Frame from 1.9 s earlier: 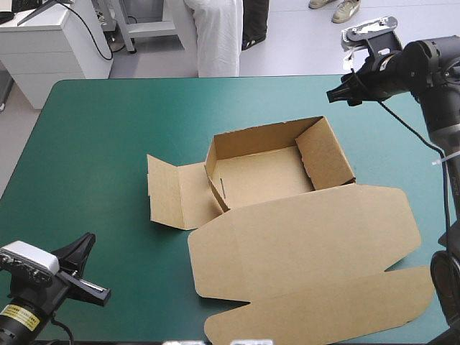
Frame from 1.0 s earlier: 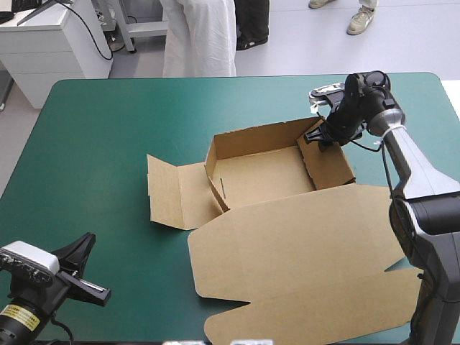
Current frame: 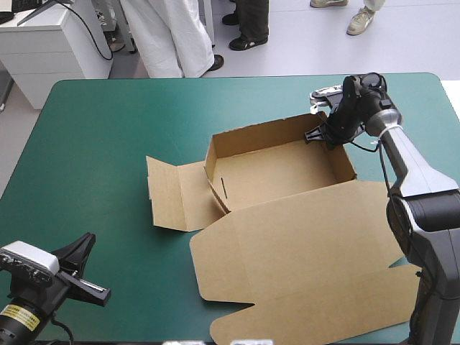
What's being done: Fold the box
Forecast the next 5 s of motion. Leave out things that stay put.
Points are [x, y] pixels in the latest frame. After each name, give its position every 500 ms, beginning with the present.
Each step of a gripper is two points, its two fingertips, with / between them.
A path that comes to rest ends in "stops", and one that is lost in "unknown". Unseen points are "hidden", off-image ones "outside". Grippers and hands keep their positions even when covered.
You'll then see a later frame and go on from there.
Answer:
brown cardboard box: [298, 232] [310, 204] [316, 195] [318, 190] [318, 190] [319, 187] [306, 177] [293, 168] [289, 164] [286, 168] [295, 177]
left gripper: [88, 234]/[94, 236] [74, 229]/[108, 242] [79, 217]/[114, 229] [84, 178]/[121, 185] [91, 149]/[123, 157] [78, 156]/[84, 157] [115, 152]/[118, 154] [152, 148]/[154, 152] [166, 135]/[168, 139] [176, 129]/[177, 132] [198, 130]/[199, 133]
right gripper: [330, 148]/[336, 147] [355, 109]/[360, 108] [367, 101]/[373, 100] [375, 96]/[381, 95] [376, 96]/[382, 95] [377, 94]/[383, 93] [373, 90]/[379, 89] [369, 86]/[375, 86] [367, 86]/[374, 85] [363, 87]/[369, 86] [353, 92]/[359, 91]

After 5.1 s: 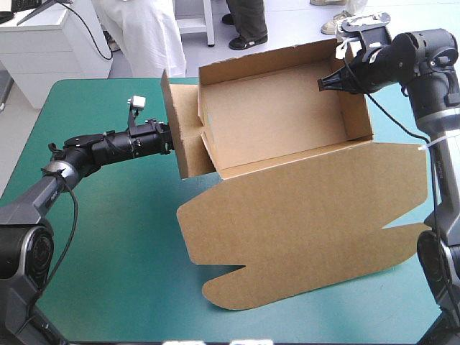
brown cardboard box: [296, 178] [299, 187] [297, 188] [295, 189] [284, 197] [271, 204] [257, 213] [254, 217] [250, 224] [250, 221] [250, 218]
left gripper: [202, 130]/[203, 134] [212, 120]/[213, 125] [210, 114]/[211, 119] [207, 116]/[208, 121] [208, 128]/[213, 129] [191, 135]/[197, 135] [172, 142]/[177, 142] [175, 144]/[180, 144] [180, 152]/[185, 152] [181, 153]/[186, 153] [179, 151]/[191, 151]
right gripper: [351, 93]/[357, 91] [348, 97]/[354, 96] [347, 97]/[353, 96] [345, 98]/[350, 96] [328, 102]/[334, 101] [314, 108]/[320, 107] [299, 117]/[305, 115] [295, 124]/[301, 123] [290, 139]/[295, 139] [289, 139]/[295, 139] [285, 142]/[298, 140]

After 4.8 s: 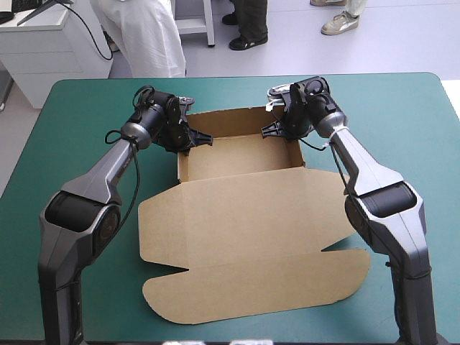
brown cardboard box: [250, 218] [250, 218] [258, 224] [266, 223] [270, 220] [271, 216] stops
left gripper: [181, 153]/[186, 153] [175, 147]/[199, 148] [175, 154]/[202, 155] [179, 156]/[207, 155] [185, 152]/[212, 149] [187, 149]/[215, 145] [186, 148]/[214, 144] [177, 127]/[199, 125] [162, 93]/[175, 93] [129, 68]/[135, 71] [100, 160]/[106, 164]
right gripper: [289, 139]/[295, 139] [279, 146]/[302, 142] [278, 146]/[303, 141] [283, 143]/[306, 137] [284, 134]/[308, 128] [286, 129]/[309, 123] [289, 128]/[312, 122] [292, 121]/[316, 116] [296, 111]/[320, 105] [301, 101]/[325, 95] [302, 100]/[326, 94]

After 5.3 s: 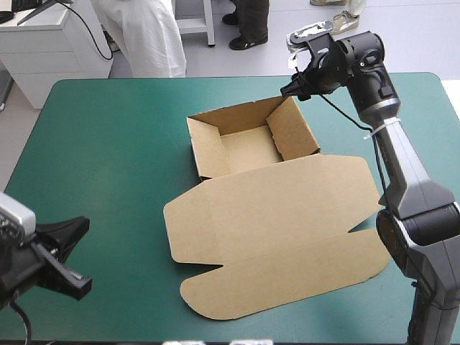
brown cardboard box: [270, 213] [270, 213] [274, 210] [282, 203] [370, 186] [408, 185] stops
left gripper: [83, 218]/[88, 222] [69, 269]/[74, 272] [78, 282]/[83, 285] [82, 285]/[87, 288] [82, 286]/[87, 290] [82, 286]/[87, 290] [82, 287]/[87, 291] [82, 287]/[87, 291] [82, 287]/[87, 291] [82, 287]/[87, 291] [84, 284]/[89, 288]
right gripper: [302, 100]/[327, 93] [292, 120]/[316, 114] [299, 130]/[315, 125] [315, 129]/[321, 128] [420, 131]/[422, 132] [459, 134]/[459, 140] [459, 118]/[459, 126] [459, 67]/[459, 74] [448, 25]/[454, 27] [437, 105]/[449, 103] [439, 204]/[446, 203]

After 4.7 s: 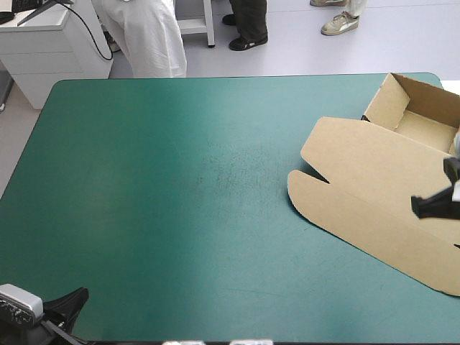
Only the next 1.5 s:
left gripper: [83, 287]/[88, 291] [84, 282]/[90, 285] [93, 278]/[99, 282] [93, 278]/[99, 282]
right gripper: [446, 160]/[453, 159] [434, 232]/[442, 230] [413, 256]/[419, 254] [401, 257]/[408, 256]

